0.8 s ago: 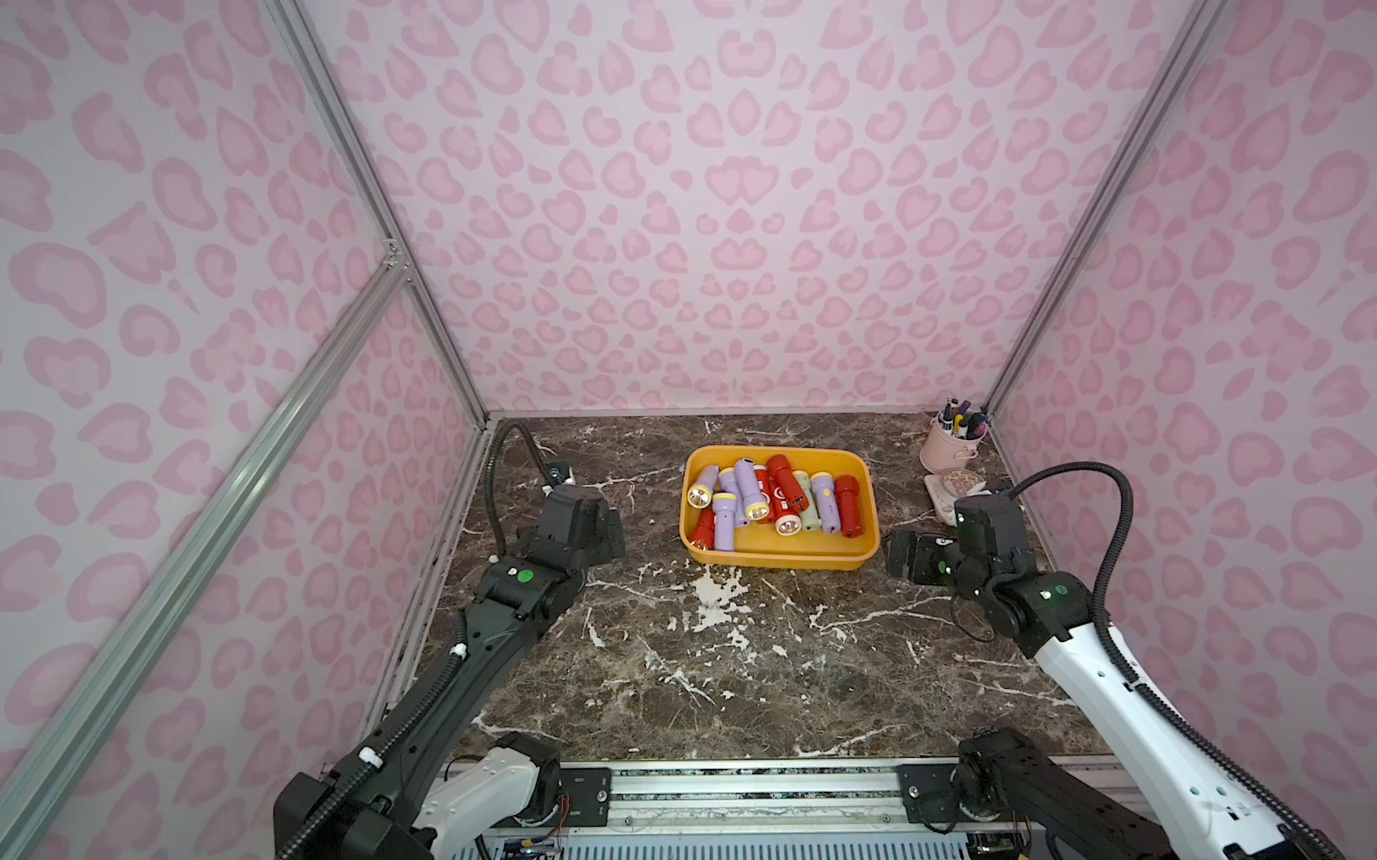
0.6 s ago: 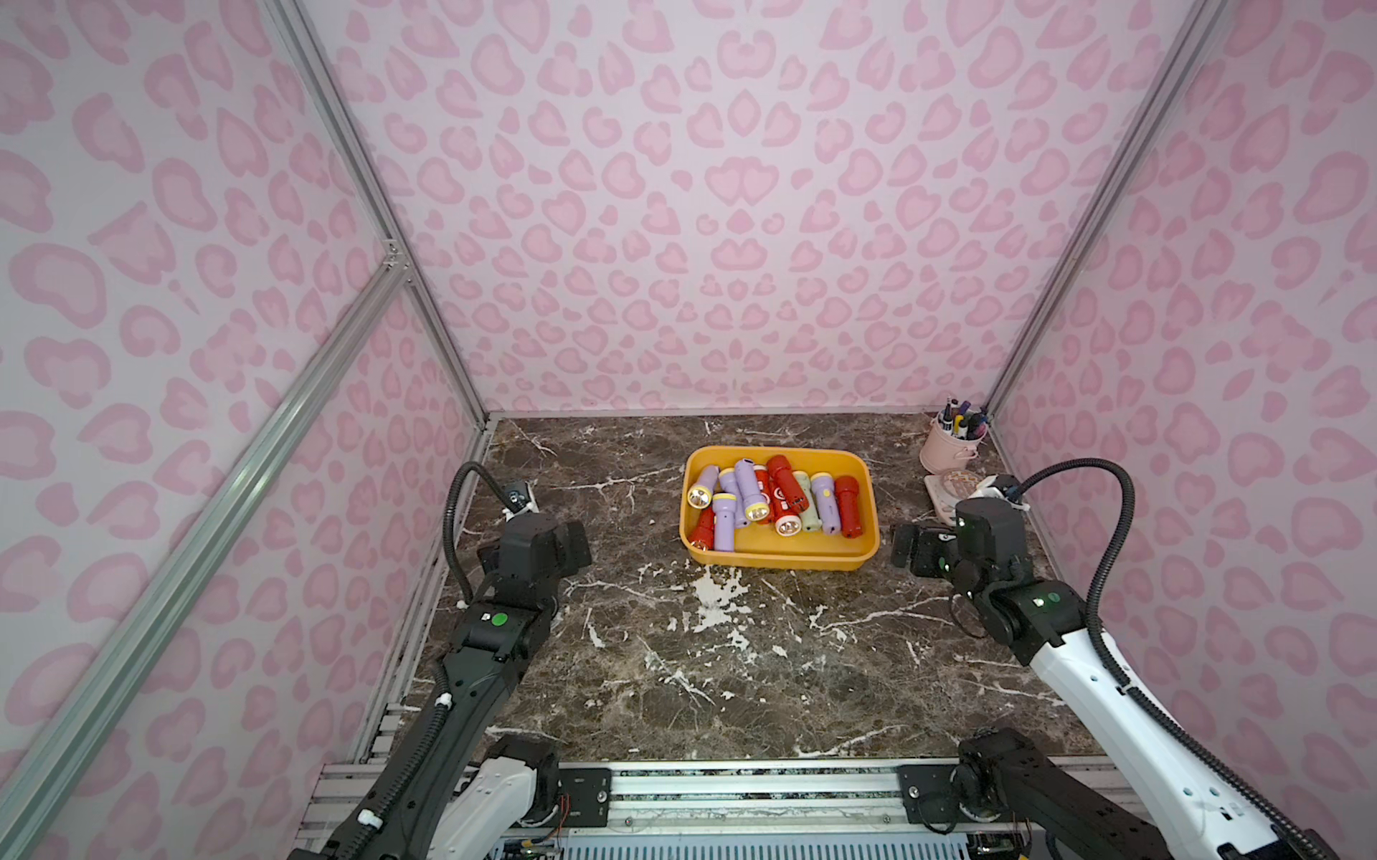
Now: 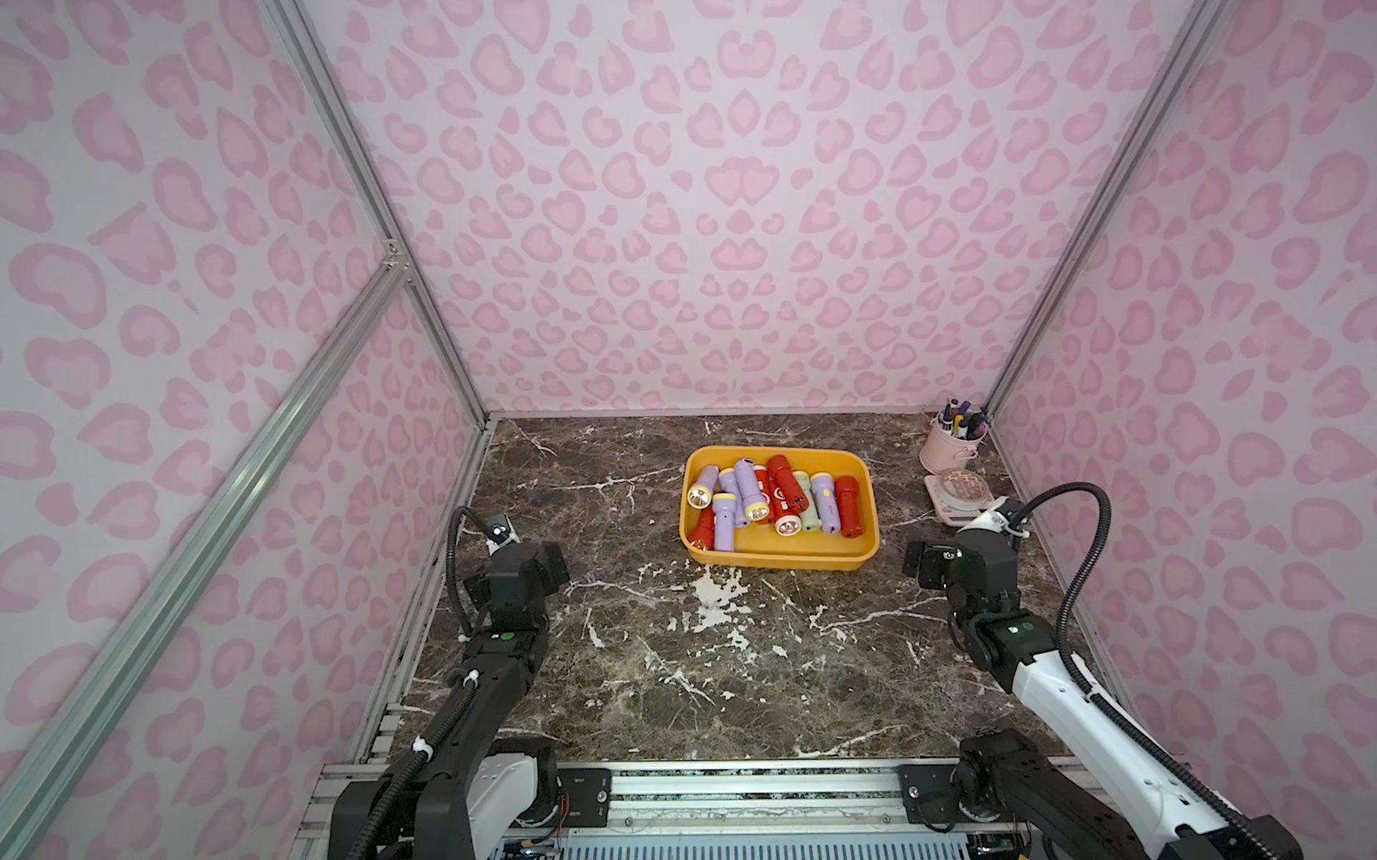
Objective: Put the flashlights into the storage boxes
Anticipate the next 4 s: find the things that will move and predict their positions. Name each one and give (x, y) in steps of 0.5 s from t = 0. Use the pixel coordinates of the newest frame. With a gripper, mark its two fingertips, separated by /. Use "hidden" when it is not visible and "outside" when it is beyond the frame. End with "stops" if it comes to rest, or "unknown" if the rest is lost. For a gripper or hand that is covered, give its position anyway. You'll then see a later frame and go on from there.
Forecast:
robot's left gripper: (487, 565)/(544, 545) (512, 547)/(566, 533) (524, 533)/(577, 525) stops
robot's right gripper: (914, 534)/(976, 541) (933, 547)/(994, 557) (925, 527)/(981, 536) (908, 537)/(963, 538) (932, 524)/(990, 533) (904, 519)/(957, 523) stops

